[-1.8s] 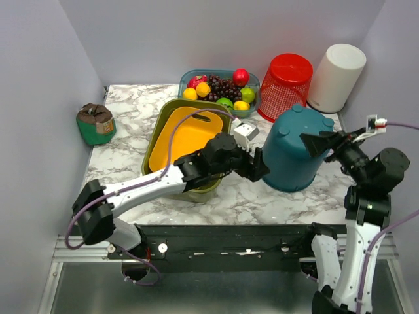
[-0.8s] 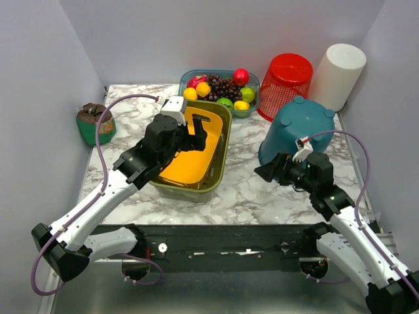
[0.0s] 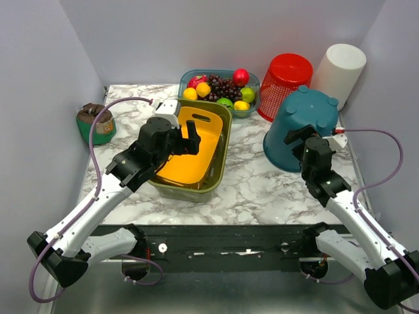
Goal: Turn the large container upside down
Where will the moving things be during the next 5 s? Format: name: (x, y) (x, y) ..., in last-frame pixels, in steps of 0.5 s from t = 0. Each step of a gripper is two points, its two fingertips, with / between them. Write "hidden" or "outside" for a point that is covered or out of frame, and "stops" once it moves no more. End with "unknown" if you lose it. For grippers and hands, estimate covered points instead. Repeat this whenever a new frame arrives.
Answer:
teal bucket: (301, 129) (313, 126) (323, 124) (327, 124) stops
robot's left gripper: (176, 135)/(199, 138) (176, 137)/(199, 139) (177, 138)/(200, 140) (175, 142)/(198, 144) (162, 137)/(184, 139) (159, 135)/(180, 140) (163, 138)/(183, 142) (160, 126)/(181, 131) (162, 127)/(182, 132) (160, 129)/(180, 132) (160, 134)/(179, 138)
robot's right gripper: (290, 131)/(305, 146) (257, 122)/(275, 133) (287, 116)/(305, 129) (275, 120)/(294, 127) (287, 146)/(307, 155) (277, 136)/(295, 145) (272, 132)/(286, 138) (255, 136)/(267, 140) (246, 139)/(258, 143) stops

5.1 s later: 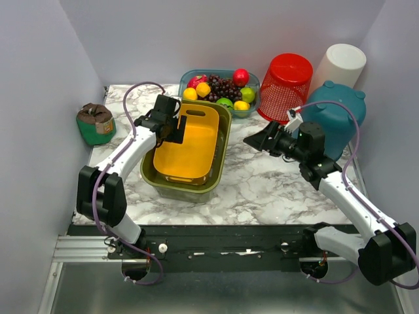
yellow plastic tub: (187, 143) (190, 140) (193, 137) (190, 130) (191, 126) (191, 126) (189, 124) (190, 120) (190, 115) (189, 111) (187, 108)
robot's left gripper: (161, 136)/(178, 139) (172, 142)/(172, 142) (169, 137)/(169, 137) (160, 128)/(160, 128) (164, 123)/(164, 123) (164, 123)/(164, 123) (161, 119)/(161, 119) (162, 122)/(162, 122) (164, 119)/(164, 119) (164, 117)/(164, 117) (162, 113)/(162, 113)
robot's right gripper: (245, 140)/(256, 144) (229, 145)/(240, 151) (206, 151)/(216, 167) (192, 159)/(200, 179) (183, 163)/(193, 180) (185, 160)/(193, 173) (186, 165)/(187, 168) (192, 162)/(194, 165) (193, 156)/(194, 158) (189, 153)/(191, 156) (187, 152)/(188, 153)

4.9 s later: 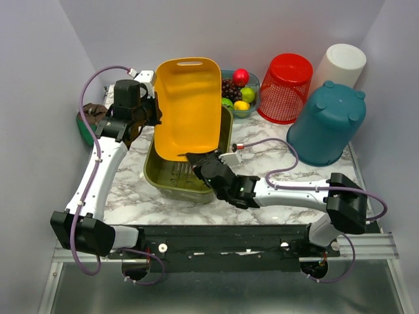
yellow plastic tub: (187, 109) (184, 101) (193, 93) (230, 89) (263, 100) (273, 115) (277, 129) (275, 135) (266, 136) (262, 135) (264, 133)
olive green basket: (189, 152) (189, 152) (189, 152) (189, 152) (189, 152) (189, 152) (189, 152) (187, 151) (181, 149) (178, 148) (178, 148)
robot's left gripper: (162, 114)/(162, 114) (158, 115)/(169, 116) (145, 117)/(168, 120) (134, 125)/(159, 127) (140, 131)/(164, 131) (144, 132)/(166, 133) (149, 134)/(171, 134) (153, 135)/(174, 135) (156, 137)/(177, 137) (158, 136)/(178, 137) (160, 131)/(180, 132)
robot's right gripper: (188, 153)/(189, 154) (190, 144)/(191, 145) (208, 140)/(209, 140) (254, 129)/(254, 129) (300, 134)/(300, 134) (322, 138)/(322, 138) (322, 141)/(322, 141) (311, 144)/(311, 144) (297, 155)/(297, 155) (288, 163)/(295, 161) (277, 163)/(297, 161)

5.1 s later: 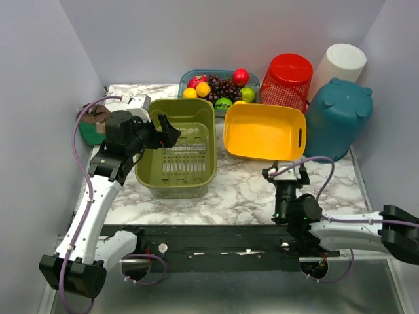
yellow plastic tub: (264, 132) (263, 133) (263, 133) (263, 133) (263, 133) (263, 133) (263, 133) (263, 133) (259, 139) (260, 137) (260, 144)
olive green basket: (178, 148) (178, 148) (178, 148) (178, 148) (175, 148) (166, 148) stops
robot's left gripper: (160, 131)/(180, 132) (171, 130)/(191, 132) (197, 130)/(216, 133) (222, 131)/(242, 133) (233, 127)/(253, 125) (212, 123)/(232, 120) (217, 121)/(230, 119) (222, 116)/(229, 115) (224, 122)/(224, 122) (221, 121)/(221, 121) (220, 129)/(220, 129)
robot's right gripper: (277, 158)/(300, 158) (293, 142)/(318, 150) (266, 113)/(298, 109) (290, 119)/(311, 126) (283, 140)/(300, 148) (280, 147)/(296, 155) (278, 149)/(294, 158) (276, 151)/(292, 159) (275, 155)/(288, 165) (275, 151)/(283, 160) (274, 167)/(276, 170)

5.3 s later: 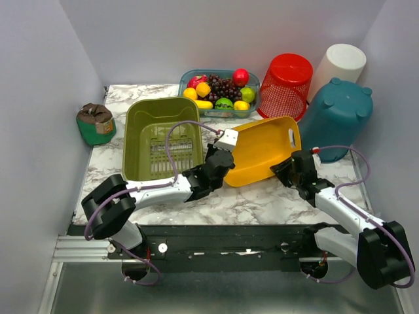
yellow plastic tub: (261, 151) (271, 157) (262, 155) (267, 155) (275, 155) (279, 157) (264, 151) (261, 154) (261, 151) (257, 151) (253, 154)
robot's left gripper: (219, 144)/(219, 144) (229, 154)/(229, 154) (224, 163)/(224, 163) (224, 165)/(224, 165) (235, 169)/(235, 169) (234, 174)/(234, 174) (222, 172)/(222, 172) (218, 169)/(218, 169) (223, 171)/(223, 171) (215, 170)/(215, 170) (219, 171)/(219, 171)
robot's right gripper: (272, 167)/(276, 173) (272, 172)/(279, 180) (268, 171)/(268, 172) (256, 162)/(262, 171) (269, 166)/(281, 180) (267, 171)/(279, 183) (256, 166)/(269, 176) (259, 170)/(273, 179) (269, 175)/(271, 176) (254, 169)/(256, 170) (250, 164)/(262, 175)

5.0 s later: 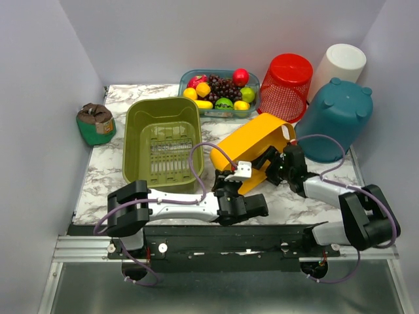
yellow plastic tub: (253, 154) (260, 160) (264, 168) (262, 168) (261, 169) (261, 170) (261, 171) (260, 171) (258, 169) (252, 163) (244, 158)
robot's left gripper: (219, 171)/(219, 171) (221, 172)/(221, 172) (218, 176)/(222, 177) (218, 179)/(237, 186) (217, 180)/(239, 190) (216, 169)/(240, 180) (203, 149)/(226, 155) (214, 144)/(236, 151) (220, 140)/(239, 145) (213, 134)/(233, 138) (211, 138)/(231, 141)
robot's right gripper: (250, 164)/(262, 175) (266, 173)/(281, 186) (274, 178)/(288, 192) (272, 175)/(287, 188) (273, 170)/(286, 183) (280, 174)/(290, 185) (274, 165)/(283, 173) (268, 159)/(276, 166) (265, 157)/(267, 159) (257, 149)/(257, 149) (247, 143)/(249, 144)

